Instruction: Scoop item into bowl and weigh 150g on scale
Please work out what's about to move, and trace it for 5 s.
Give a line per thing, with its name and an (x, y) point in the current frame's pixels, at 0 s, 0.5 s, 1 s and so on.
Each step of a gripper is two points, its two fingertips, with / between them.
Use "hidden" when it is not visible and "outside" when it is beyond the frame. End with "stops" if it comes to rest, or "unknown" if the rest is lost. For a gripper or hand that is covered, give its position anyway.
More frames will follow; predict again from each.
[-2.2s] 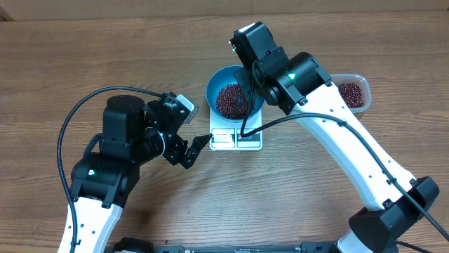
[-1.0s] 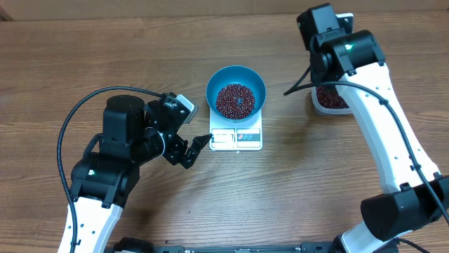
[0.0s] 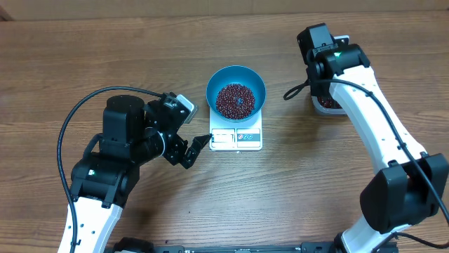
blue measuring scoop: hidden hidden hidden hidden (335, 99) (336, 98) (340, 96) (344, 93) (354, 90) (342, 83) (331, 75)
robot's right gripper: (342, 85)/(342, 85) (350, 91)/(350, 91) (347, 99)/(347, 99) (345, 101)/(345, 101) (335, 102)/(335, 102) (329, 99)/(329, 99) (335, 97)/(335, 97) (347, 95)/(347, 95) (362, 92)/(362, 92) (366, 89)/(366, 89) (357, 86)/(357, 86)

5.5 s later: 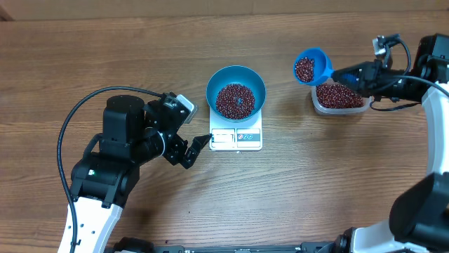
blue measuring scoop: (319, 68) (288, 72) (266, 74) (254, 77) (257, 74) (254, 75) (252, 75) hidden hidden (269, 65) (286, 61)
robot's right gripper: (332, 77)/(332, 77) (300, 79)/(300, 79) (275, 80)/(275, 80) (261, 84)/(261, 84) (264, 82)/(264, 82) (259, 85)/(259, 85) (257, 86)/(257, 86) (257, 86)/(257, 86) (259, 85)/(259, 85) (264, 82)/(264, 82) (282, 75)/(282, 75)

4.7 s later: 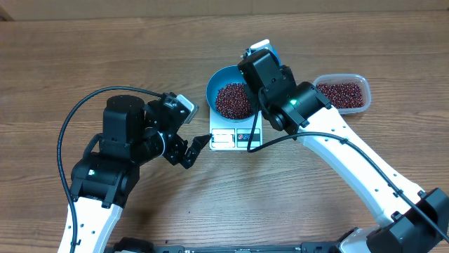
blue measuring scoop: (269, 65) (303, 62) (352, 74) hidden hidden (353, 89) (353, 89) (352, 90) hidden (337, 94) (338, 95)
robot's right gripper: (270, 79)/(270, 79) (294, 76)/(294, 76) (342, 88)/(342, 88) (343, 90)/(343, 90) (337, 102)/(337, 102) (347, 99)/(347, 99) (348, 100)/(348, 100) (343, 109)/(343, 109) (330, 111)/(330, 111) (325, 110)/(325, 110) (328, 107)/(328, 107)

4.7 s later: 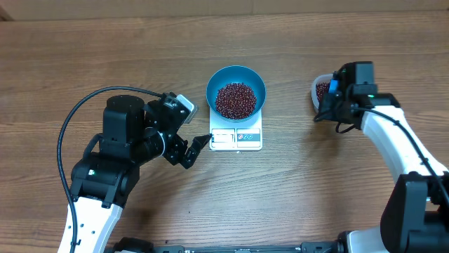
blue measuring scoop: (337, 94) (338, 95) (340, 95) (346, 93) (345, 87) (328, 79) (312, 70) (282, 65) (256, 62) (253, 69) (251, 76)
robot's right gripper: (326, 108)/(326, 108) (330, 107)/(330, 107) (336, 106)/(336, 106) (349, 104)/(349, 104) (356, 102)/(356, 102) (350, 97)/(350, 97) (322, 86)/(322, 86) (283, 73)/(283, 73) (266, 73)/(266, 73) (263, 80)/(263, 80) (253, 91)/(253, 91)

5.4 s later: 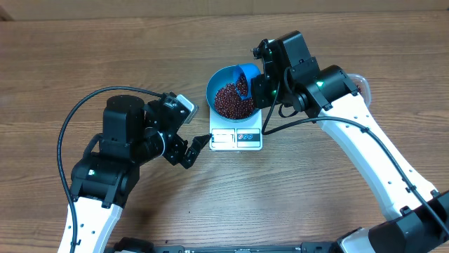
blue measuring scoop: (249, 82) (252, 79) (255, 76) (254, 74) (253, 73) (253, 73) (253, 73) (252, 74) (249, 72) stops

